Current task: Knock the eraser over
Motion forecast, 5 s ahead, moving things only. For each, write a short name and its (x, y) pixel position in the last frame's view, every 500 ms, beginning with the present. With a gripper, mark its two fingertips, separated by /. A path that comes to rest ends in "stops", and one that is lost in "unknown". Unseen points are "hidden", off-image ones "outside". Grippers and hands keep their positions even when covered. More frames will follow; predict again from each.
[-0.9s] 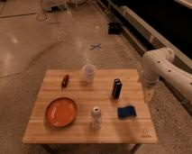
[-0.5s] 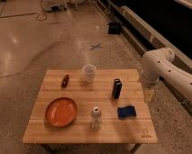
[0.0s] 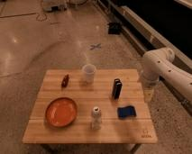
robot's right gripper: (144, 100)/(136, 82) (144, 100)/(136, 82) (144, 100)/(136, 82) (143, 100)/(136, 83) (143, 100)/(135, 83) (141, 96)/(137, 87) (140, 96)/(136, 87) (140, 96)/(135, 86) (140, 95)/(135, 86) (138, 94)/(134, 84) (137, 93)/(133, 84)

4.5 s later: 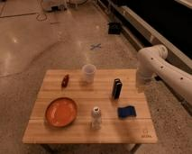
robot's right gripper: (138, 94)/(134, 84) (137, 93)/(133, 84) (137, 93)/(133, 84) (140, 92)/(135, 83) (135, 93)/(131, 84) (133, 92)/(129, 84) (133, 92)/(129, 83) (132, 93)/(127, 84) (131, 93)/(127, 85) (128, 94)/(124, 86) (125, 95)/(120, 86)

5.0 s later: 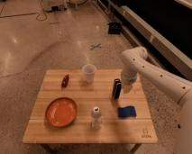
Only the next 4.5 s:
robot's right gripper: (125, 95)/(120, 86) (122, 94)/(117, 85) (118, 96)/(113, 88) (116, 98)/(112, 89) (114, 98)/(109, 90) (111, 98)/(106, 90) (109, 98)/(104, 90) (107, 98)/(101, 89) (107, 92)/(105, 89) (114, 89)/(113, 88)

